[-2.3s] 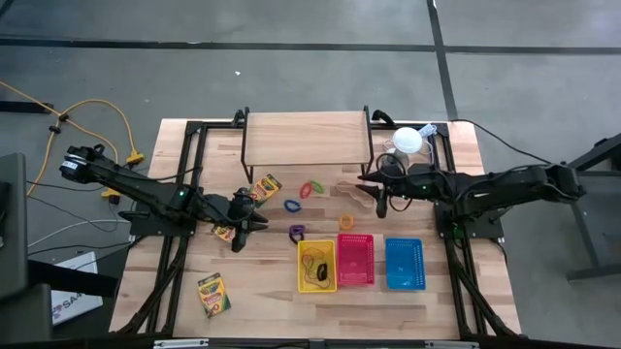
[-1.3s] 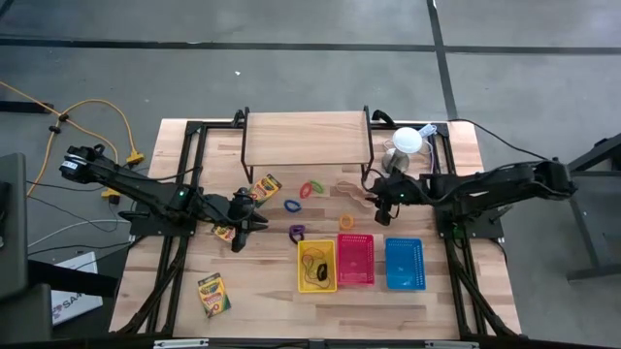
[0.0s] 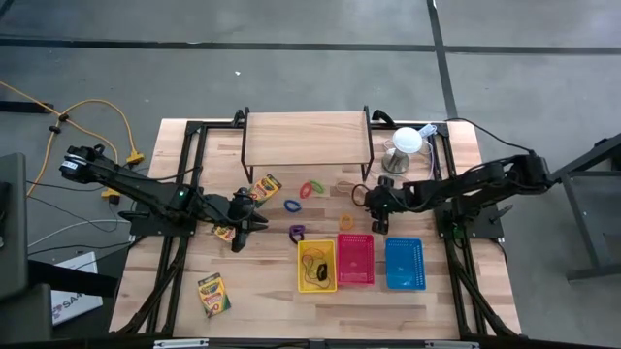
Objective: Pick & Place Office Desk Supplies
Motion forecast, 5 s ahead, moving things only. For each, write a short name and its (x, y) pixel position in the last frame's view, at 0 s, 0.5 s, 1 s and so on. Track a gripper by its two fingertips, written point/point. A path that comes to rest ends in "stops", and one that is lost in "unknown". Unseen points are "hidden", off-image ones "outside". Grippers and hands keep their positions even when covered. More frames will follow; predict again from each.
beige wooden comb: (355, 194) (355, 194) (355, 194) (359, 193) (364, 191) (364, 193) (354, 205) (355, 222) (356, 237) (345, 242) (324, 253)
robot's right gripper: (365, 210)/(366, 205) (365, 211)/(365, 206) (365, 207)/(365, 207) (358, 203)/(358, 203) (350, 190)/(350, 190) (350, 189)/(350, 189) (347, 205)/(347, 205) (350, 226)/(350, 226) (352, 234)/(352, 234) (339, 240)/(339, 240) (314, 253)/(314, 253)

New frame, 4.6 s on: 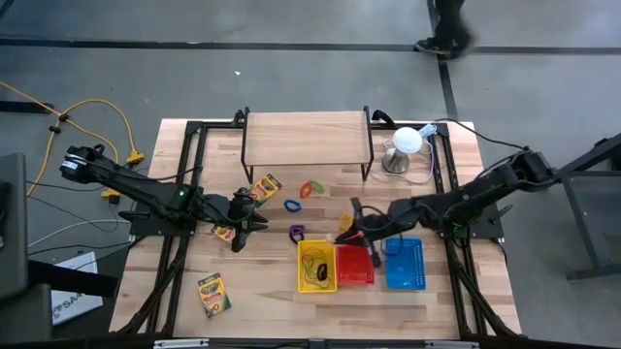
beige wooden comb: (343, 243) (319, 255) (320, 256) (320, 259) (319, 262) (318, 265) (314, 264) (313, 267) stops
robot's right gripper: (333, 243)/(333, 243) (313, 253)/(313, 253) (315, 254)/(315, 254) (316, 259)/(316, 259) (315, 265)/(315, 265) (315, 264)/(315, 264) (310, 263)/(310, 263) (310, 267)/(310, 262) (309, 267)/(309, 258) (307, 261)/(307, 251) (307, 230)/(308, 220)

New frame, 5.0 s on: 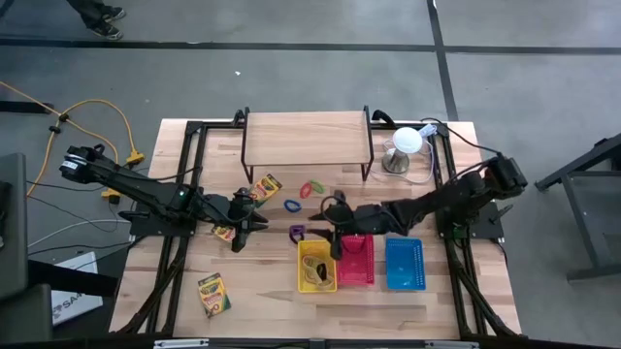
robot's left gripper: (268, 222)/(268, 227) (269, 222)/(269, 227) (269, 222)/(269, 227) (269, 222)/(269, 227) (269, 222)/(269, 227) (269, 222)/(269, 227) (269, 228)/(268, 233) (252, 257)/(249, 261) (248, 258)/(246, 262) (236, 264)/(236, 268) (227, 273)/(228, 276)
robot's right gripper: (307, 230)/(308, 220) (308, 227)/(309, 218) (308, 206)/(311, 197) (309, 197)/(312, 189) stops

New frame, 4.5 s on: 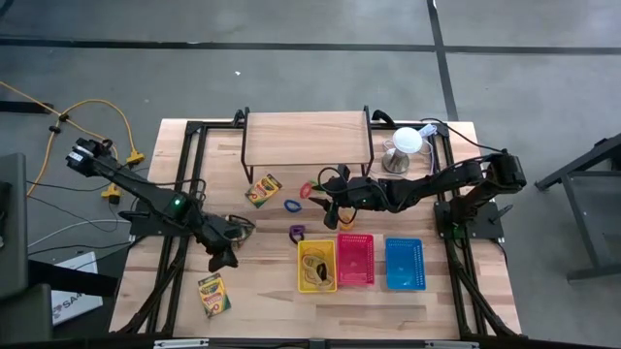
robot's left gripper: (236, 264)/(236, 268) (227, 273)/(228, 276) (222, 276)/(223, 279) (213, 275)/(214, 279) (211, 277)/(213, 281) (210, 278)/(211, 282) (203, 276)/(207, 283) (201, 277)/(205, 285) stops

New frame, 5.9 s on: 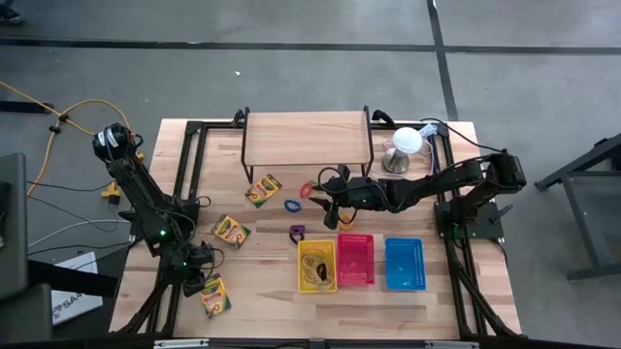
yellow crayon box: (213, 295) (214, 295) (214, 296) (226, 308) (237, 321) (248, 334) stops
robot's left gripper: (202, 281)/(203, 289) (202, 281)/(204, 289) (203, 283)/(205, 290) (207, 283)/(208, 291) (209, 285)/(211, 293) (213, 283)/(214, 291) (225, 281)/(224, 289) (230, 284)/(228, 292) (231, 284)/(229, 292) (232, 288)/(229, 296) (229, 297)/(225, 304)

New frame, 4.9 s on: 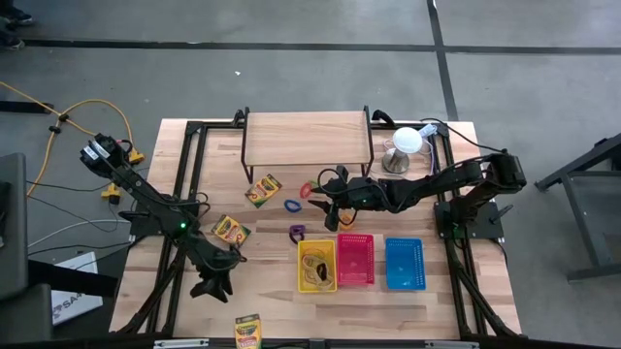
yellow crayon box: (248, 334) (248, 334) (248, 334) (248, 334) (248, 334) (248, 334) (248, 334) (248, 334) (248, 333) (249, 329) (252, 317)
robot's left gripper: (230, 296)/(225, 304) (233, 304)/(230, 310) (235, 311)/(232, 317) (236, 318)/(232, 324) (237, 323)/(234, 331) (244, 331)/(241, 341) (247, 344)/outside (247, 347)/outside (245, 345)/(245, 345) (249, 332)/(249, 332) (256, 321)/(256, 321)

